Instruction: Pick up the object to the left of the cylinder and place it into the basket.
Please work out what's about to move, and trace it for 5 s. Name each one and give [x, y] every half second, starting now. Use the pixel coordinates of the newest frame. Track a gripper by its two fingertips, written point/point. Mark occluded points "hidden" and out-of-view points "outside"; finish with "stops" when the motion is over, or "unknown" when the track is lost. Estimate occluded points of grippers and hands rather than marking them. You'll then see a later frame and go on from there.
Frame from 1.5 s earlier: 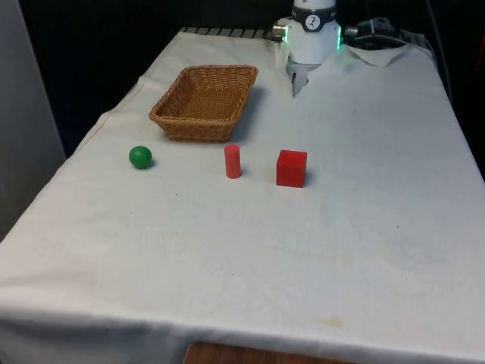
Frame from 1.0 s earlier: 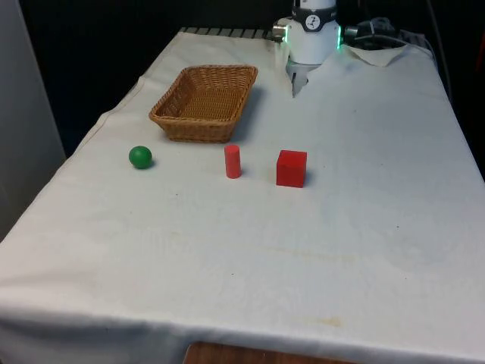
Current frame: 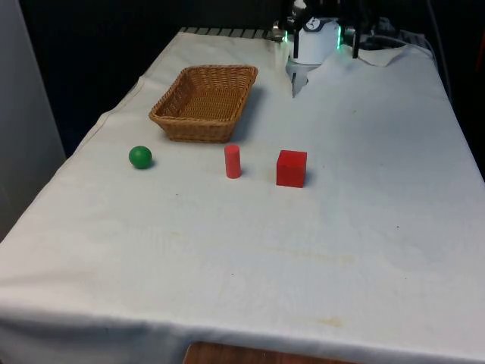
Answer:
red cube: [292, 168] [292, 168] [292, 168] [292, 168] [292, 168] [292, 168] [290, 168] [283, 168] [278, 166] [276, 158] [273, 148]
black robot gripper: [296, 57]/[355, 57] [291, 82]/[348, 84] [287, 107]/[342, 111] [280, 122]/[333, 127] [273, 138]/[325, 144] [266, 150]/[317, 157] [260, 160]/[308, 169] [259, 171]/[297, 179] [263, 172]/[292, 179] [260, 164]/[290, 170] [257, 154]/[288, 160]

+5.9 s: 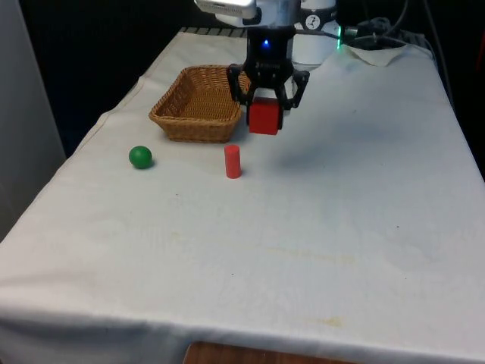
red cube: [264, 117] [250, 102] [243, 92] [236, 83] [227, 79] [219, 80] [211, 82] [203, 84] [202, 87] [202, 89] [202, 92]
black robot gripper: [248, 124]/[280, 128] [234, 111]/[266, 115] [227, 99]/[258, 103] [222, 92]/[251, 95] [214, 87]/[242, 90] [206, 88]/[233, 90] [198, 90]/[225, 92] [190, 92]/[216, 94] [189, 94]/[215, 96] stops

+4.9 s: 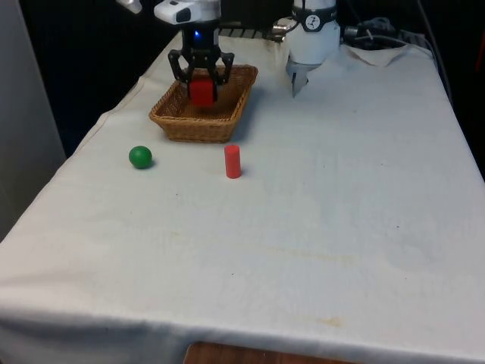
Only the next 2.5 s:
red cube: [202, 90] [204, 97] [206, 104] stops
black robot gripper: [189, 98]/[215, 100] [186, 95]/[218, 97] [182, 93]/[221, 95] [176, 89]/[219, 90] [168, 85]/[214, 85] [161, 77]/[209, 77]

